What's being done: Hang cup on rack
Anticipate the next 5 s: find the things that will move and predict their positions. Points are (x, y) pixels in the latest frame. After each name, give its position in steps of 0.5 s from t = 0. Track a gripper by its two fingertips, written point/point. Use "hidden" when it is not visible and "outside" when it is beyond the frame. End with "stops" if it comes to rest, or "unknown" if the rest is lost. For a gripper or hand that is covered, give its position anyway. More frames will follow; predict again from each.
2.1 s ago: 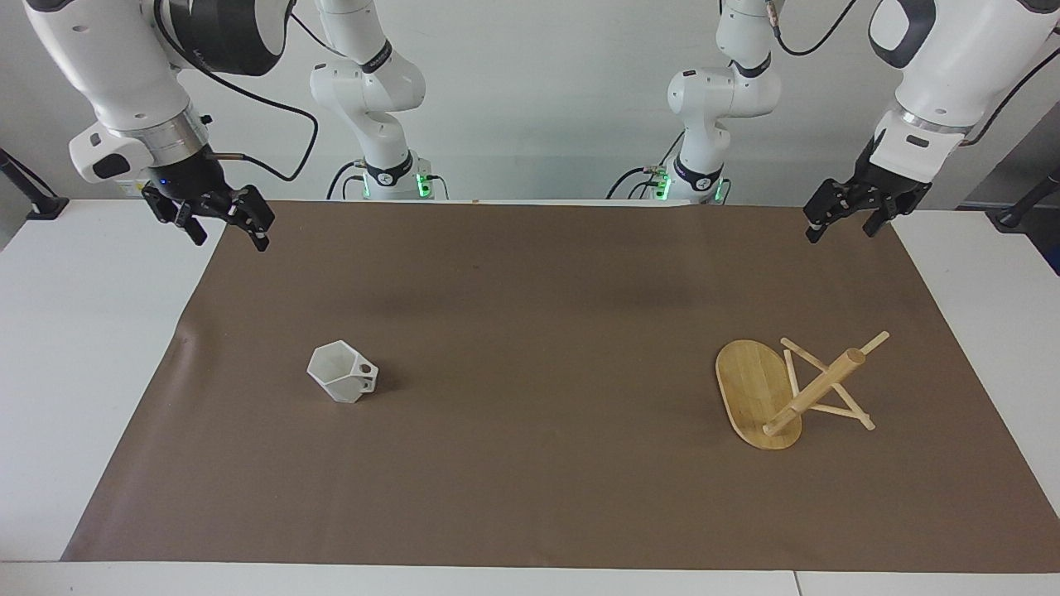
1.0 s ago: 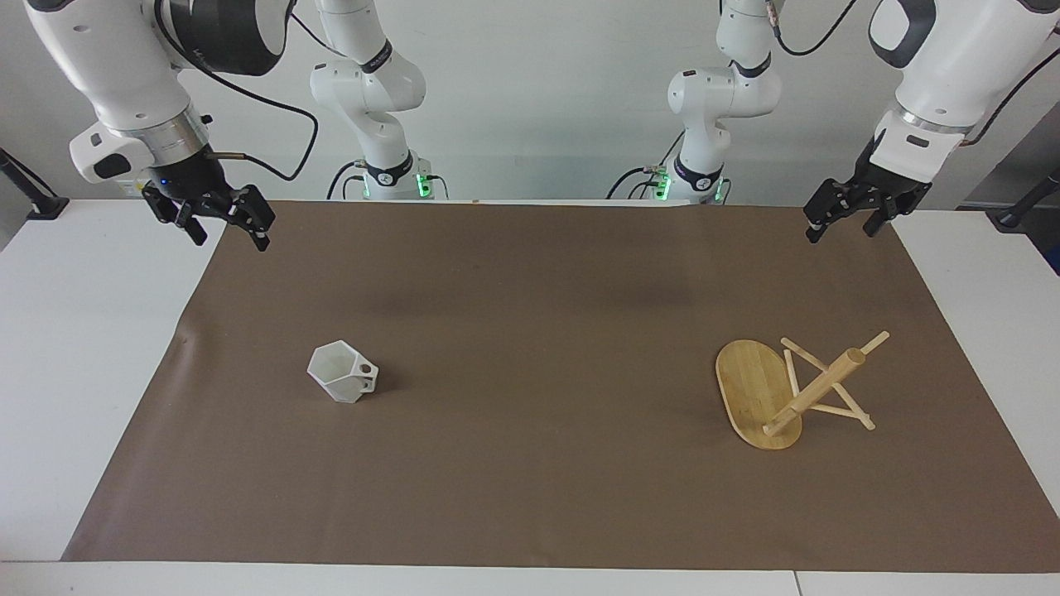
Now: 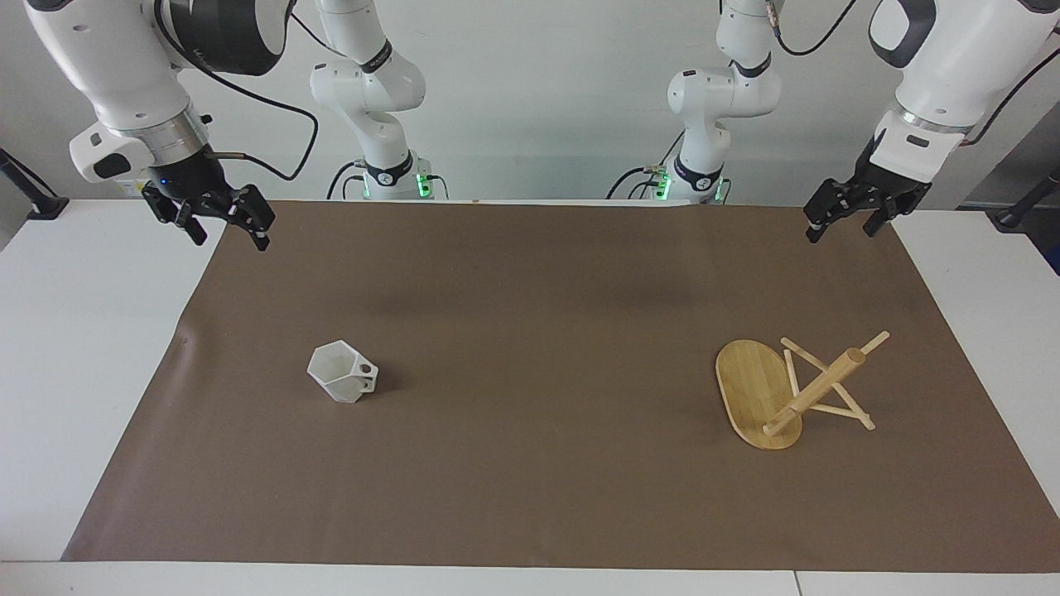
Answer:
robot's right gripper: (209, 240)/(266, 245) (209, 240)/(266, 245) (209, 240)/(266, 245) (209, 240)/(266, 245) (210, 241)/(267, 246) (210, 243)/(267, 248) (211, 260)/(268, 265) (232, 317)/(285, 322) (250, 356)/(302, 361) (275, 357)/(324, 361) (284, 353)/(330, 359)

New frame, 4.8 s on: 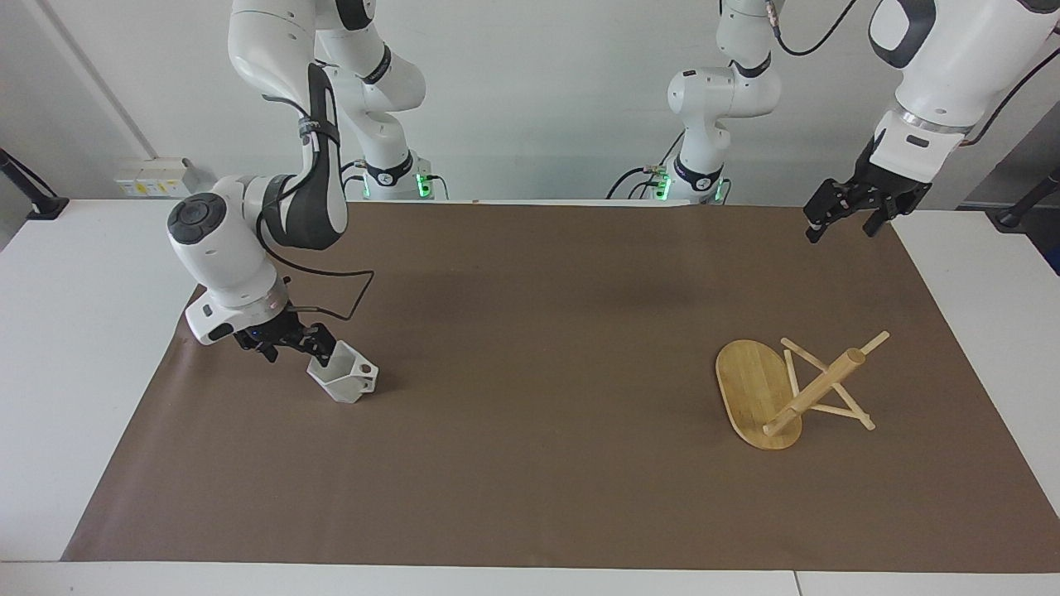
white hexagonal cup: (343, 371) (343, 371) (343, 371) (343, 371) (343, 371) (343, 371) (339, 373) (336, 374) (333, 375) (379, 369) (470, 341)
robot's left gripper: (815, 237)/(868, 231) (815, 237)/(868, 231) (815, 237)/(868, 231) (815, 237)/(868, 231) (809, 237)/(863, 231) (812, 235)/(868, 233) (810, 234)/(866, 232) (811, 233)/(866, 230) (802, 230)/(852, 222) (775, 222)/(807, 202) (750, 219)/(767, 191)
robot's right gripper: (281, 355)/(328, 359) (284, 353)/(329, 362) (285, 353)/(328, 364) (287, 354)/(331, 364) (297, 357)/(330, 365) (308, 361)/(325, 365) (311, 362)/(322, 365) (314, 363)/(319, 364) (313, 365)/(314, 365) (355, 361)/(356, 361) (440, 340)/(441, 340)

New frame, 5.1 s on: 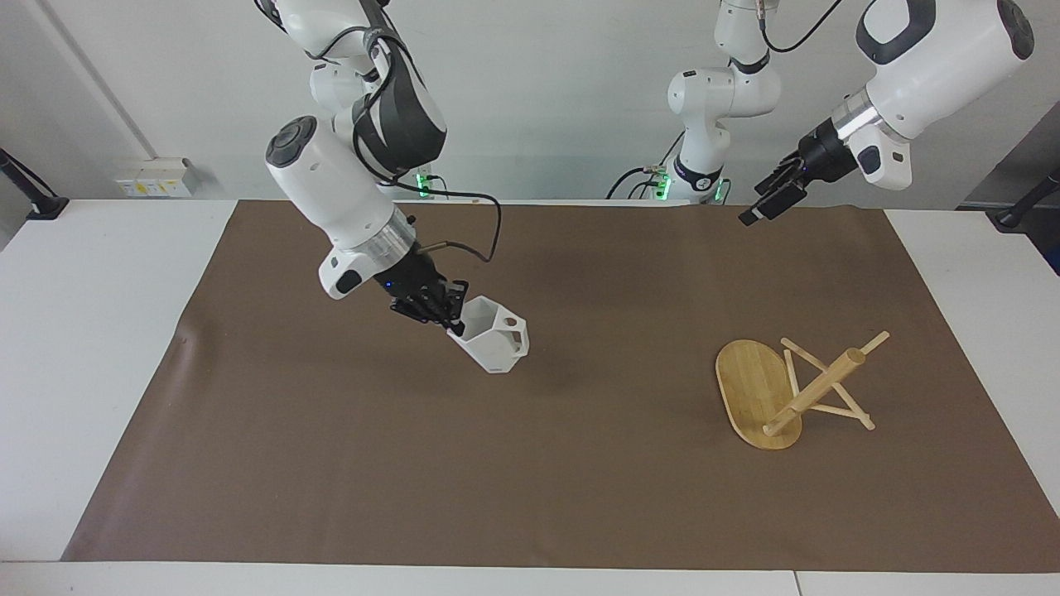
white hexagonal cup: (489, 334) (566, 273) (614, 250) (644, 234) (649, 235) stops
robot's left gripper: (747, 219)/(762, 191) (734, 237)/(731, 203) (733, 272)/(715, 230) (704, 290)/(687, 245) (687, 288)/(673, 243) (682, 283)/(670, 238) (678, 277)/(670, 233) (677, 275)/(669, 230) (672, 272)/(665, 229) stops
robot's right gripper: (456, 332)/(457, 332) (534, 275)/(536, 275) (582, 253)/(583, 252) (609, 237)/(611, 236) (614, 239)/(616, 238) stops

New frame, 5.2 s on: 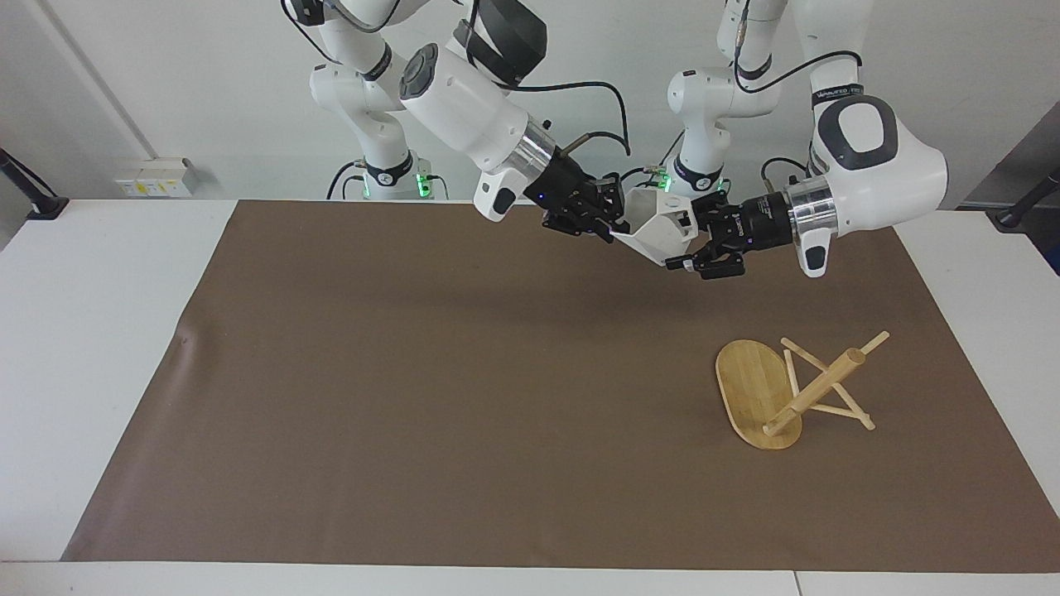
white hexagonal cup: (656, 227) (659, 230) (664, 243) (685, 275) (708, 312) (726, 337) (737, 347) (747, 353) (756, 358) (761, 361) (769, 364)
robot's left gripper: (669, 264)/(664, 232) (674, 265)/(669, 233) (683, 277)/(676, 243) (708, 295)/(696, 261) (736, 321)/(714, 289) (756, 339)/(727, 312) (762, 345)/(731, 319) (771, 349)/(738, 326) (776, 352)/(742, 329) (779, 353)/(745, 331) (785, 355)/(751, 334)
robot's right gripper: (614, 237)/(627, 232) (592, 240)/(639, 220) (587, 243)/(634, 223) (544, 267)/(591, 246) (446, 269)/(494, 241) (355, 281)/(408, 254) (281, 276)/(343, 261) (236, 271)/(299, 265) (230, 264)/(292, 263) (230, 259)/(292, 261) (232, 246)/(293, 248)

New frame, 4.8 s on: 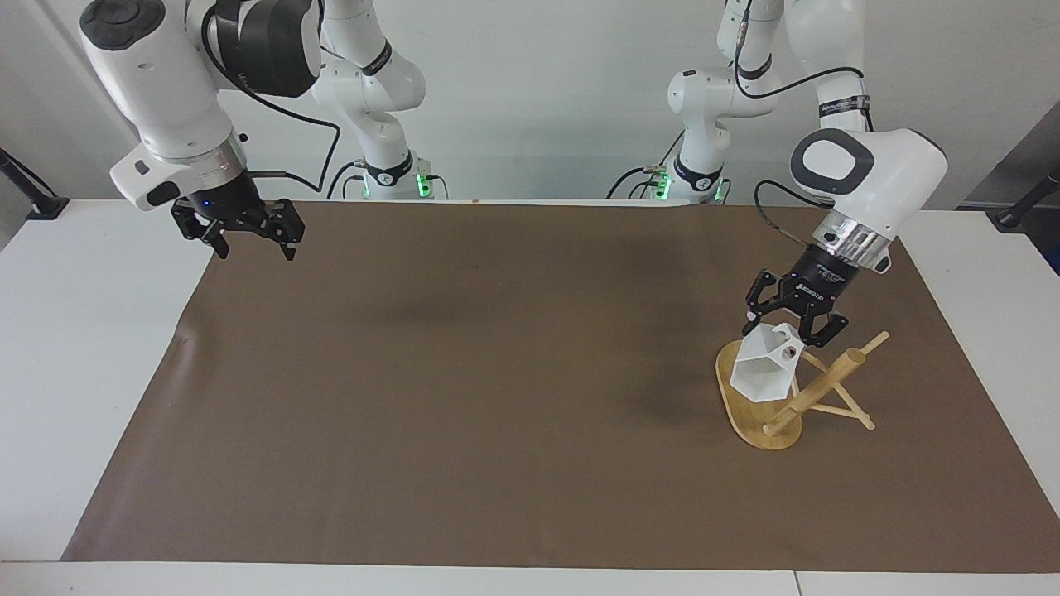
white hexagonal cup: (765, 363) (774, 366) (780, 368) (785, 369) (787, 372) (789, 379) stops
robot's left gripper: (782, 354)/(748, 333) (788, 356)/(754, 336) (793, 357)/(758, 339) (798, 358)/(763, 340) (803, 358)/(763, 338) (831, 356)/(780, 334) (833, 336)/(781, 308) (836, 307)/(791, 272) (837, 289)/(817, 252) (827, 272)/(847, 245) (825, 243)/(876, 236)

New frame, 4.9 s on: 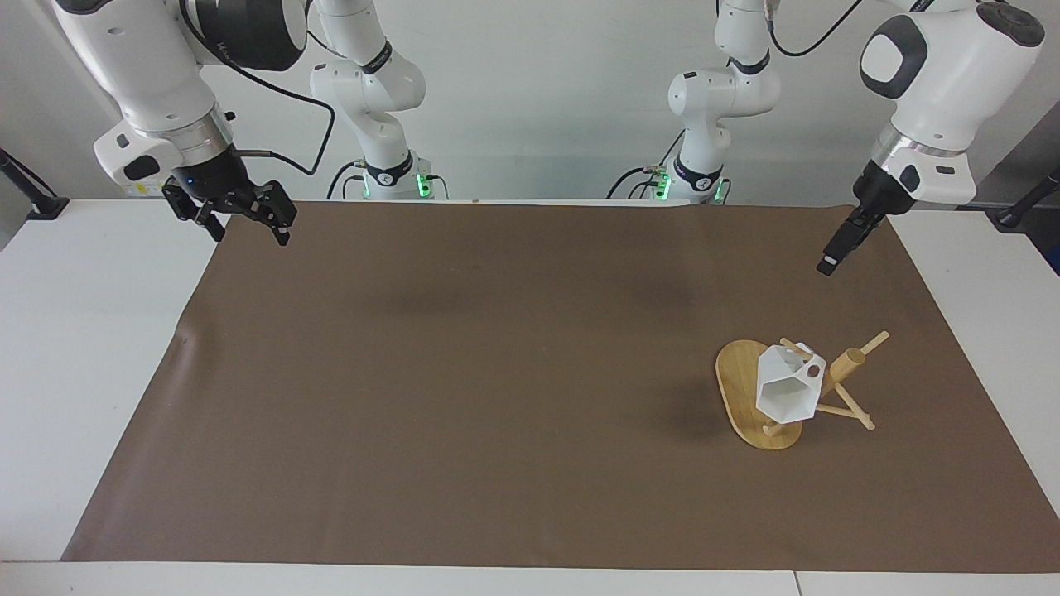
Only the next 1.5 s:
robot's left gripper: (823, 250)/(870, 240) (823, 222)/(879, 217) (820, 221)/(876, 218) (819, 213)/(875, 212)

